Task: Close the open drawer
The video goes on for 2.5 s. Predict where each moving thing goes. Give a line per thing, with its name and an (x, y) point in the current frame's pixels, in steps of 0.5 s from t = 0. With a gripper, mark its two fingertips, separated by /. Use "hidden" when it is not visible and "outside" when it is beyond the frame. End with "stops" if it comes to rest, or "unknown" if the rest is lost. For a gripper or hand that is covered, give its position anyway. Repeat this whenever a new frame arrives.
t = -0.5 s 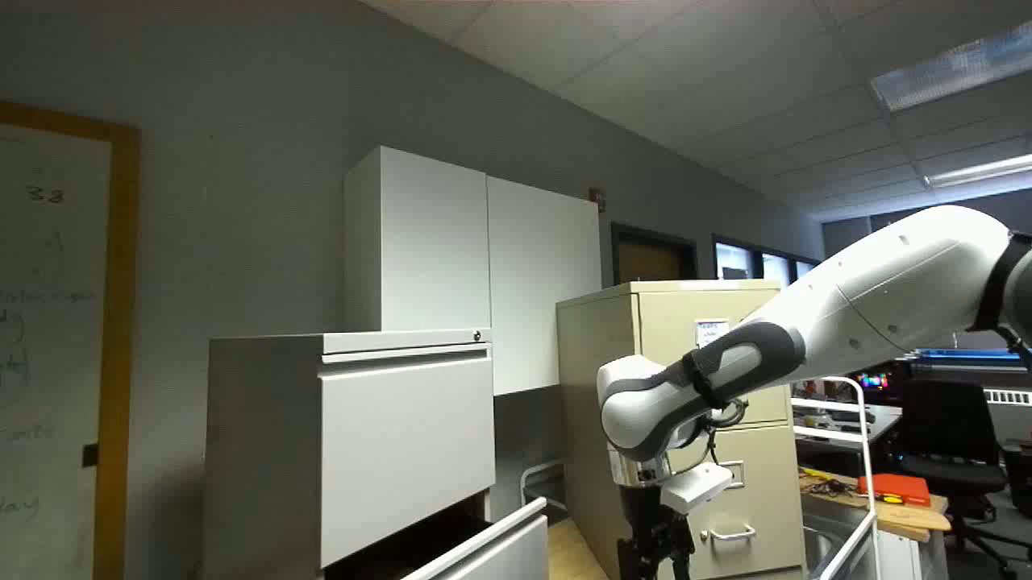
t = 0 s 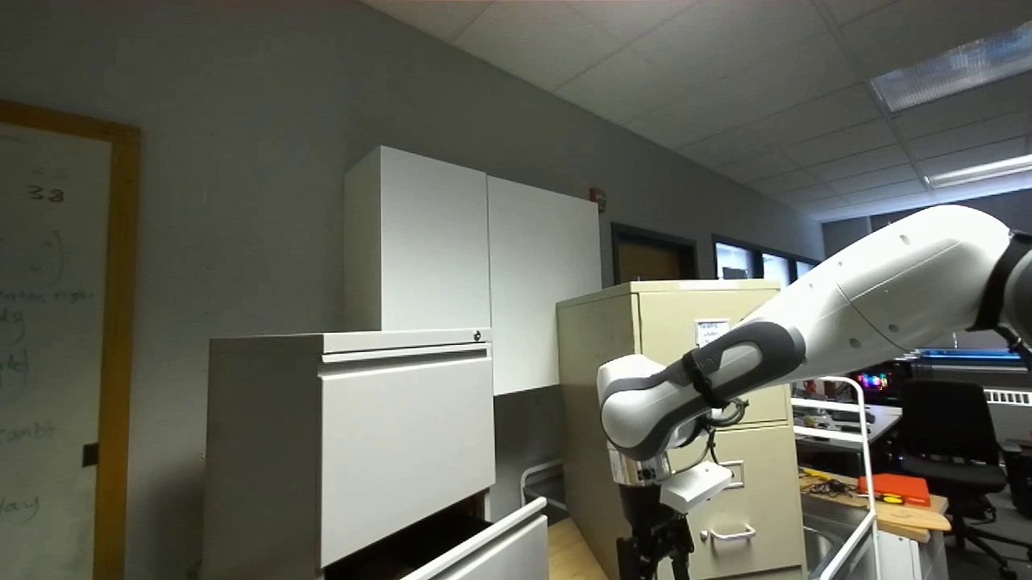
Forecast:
light gray cabinet drawer: (476, 553) (476, 553) (476, 553) (474, 553) (468, 553) (447, 554)
black robot gripper: (637, 578)/(684, 578) (614, 578)/(640, 567) (591, 578)/(596, 557) (564, 576)/(554, 545) (523, 565)/(518, 533) (485, 555)/(488, 521)

